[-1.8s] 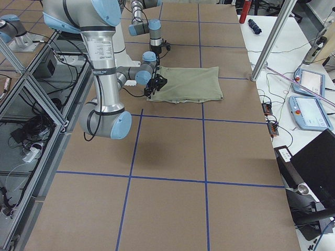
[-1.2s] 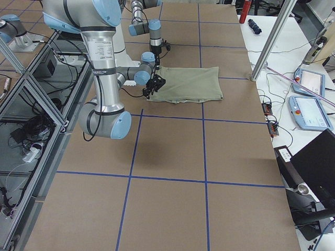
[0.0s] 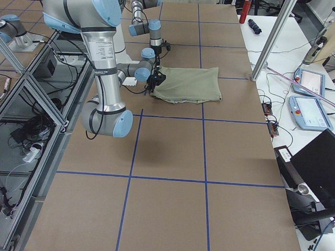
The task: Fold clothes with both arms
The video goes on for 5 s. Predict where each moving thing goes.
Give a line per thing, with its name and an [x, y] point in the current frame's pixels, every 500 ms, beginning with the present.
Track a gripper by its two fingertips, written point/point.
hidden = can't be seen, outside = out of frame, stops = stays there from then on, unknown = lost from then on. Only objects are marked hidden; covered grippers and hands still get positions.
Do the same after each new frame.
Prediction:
olive green shirt: [187, 85] [187, 85] [181, 82] [174, 78] [175, 79] [178, 81] [180, 82] [181, 82] stops
robot's left gripper: [158, 70]/[158, 70] [157, 67]/[157, 67] [153, 60]/[153, 60] [146, 50]/[146, 50] [146, 50]/[146, 50] [164, 54]/[164, 54] [177, 59]/[177, 60] [192, 61]/[192, 61] [203, 54]/[206, 56] [200, 49]/[203, 53] [198, 41]/[200, 46]
robot's right gripper: [153, 91]/[152, 92] [154, 87]/[154, 88] [151, 77]/[150, 78] [143, 69]/[142, 69] [149, 68]/[149, 69] [168, 72]/[167, 73] [177, 77]/[176, 78] [188, 82]/[187, 82] [202, 83]/[195, 90] [204, 80]/[198, 89] [192, 72]/[189, 82]

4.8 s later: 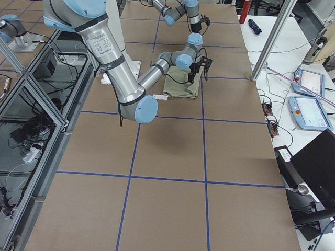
olive green shirt: [183, 82] [185, 83] [187, 83] [189, 84] stops
robot's left gripper: [198, 44]/[200, 49] [198, 38]/[199, 42] [198, 37]/[199, 41] [197, 35]/[198, 40] [196, 35]/[197, 40] [197, 33]/[198, 37] [195, 16]/[194, 21] outside/[191, 2] outside outside outside
robot's right gripper: [198, 74]/[192, 83] [184, 72]/[184, 80] [186, 74]/[187, 82] [198, 84]/[200, 91] [208, 86]/[210, 93] [216, 85]/[219, 94] [222, 98]/[227, 109] [217, 127]/[224, 141] [205, 146]/[212, 163] [199, 155]/[203, 172] [193, 157]/[195, 175]

